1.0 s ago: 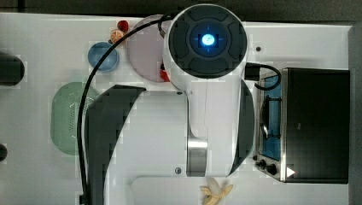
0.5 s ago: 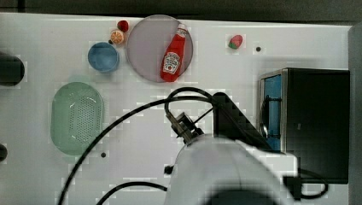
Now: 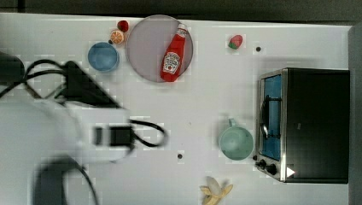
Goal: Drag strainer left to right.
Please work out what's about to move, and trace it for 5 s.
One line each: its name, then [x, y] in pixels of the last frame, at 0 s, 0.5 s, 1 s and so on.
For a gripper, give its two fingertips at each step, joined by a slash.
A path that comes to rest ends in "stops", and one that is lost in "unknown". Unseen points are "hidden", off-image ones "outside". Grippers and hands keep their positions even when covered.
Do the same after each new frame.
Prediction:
green oval strainer: [78, 118] [78, 118] [78, 118] [78, 118] [78, 119] [84, 120] [100, 117] [126, 120] [154, 120] [178, 117] [190, 117]
gripper: [125, 136]/[94, 105] [83, 142]/[66, 116] [78, 134]/[72, 108] [85, 133]/[86, 109] [95, 134]/[94, 111] [104, 135]/[103, 113] [120, 132]/[122, 109] [142, 135]/[144, 112] [170, 134]/[172, 111] [192, 132]/[195, 110] [204, 131]/[205, 108]

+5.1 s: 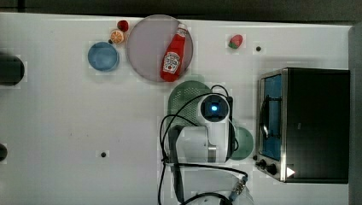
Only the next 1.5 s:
gripper: [207, 131]/[208, 109] [210, 131]/[207, 108] [219, 115]/[207, 86] [227, 120]/[208, 80]

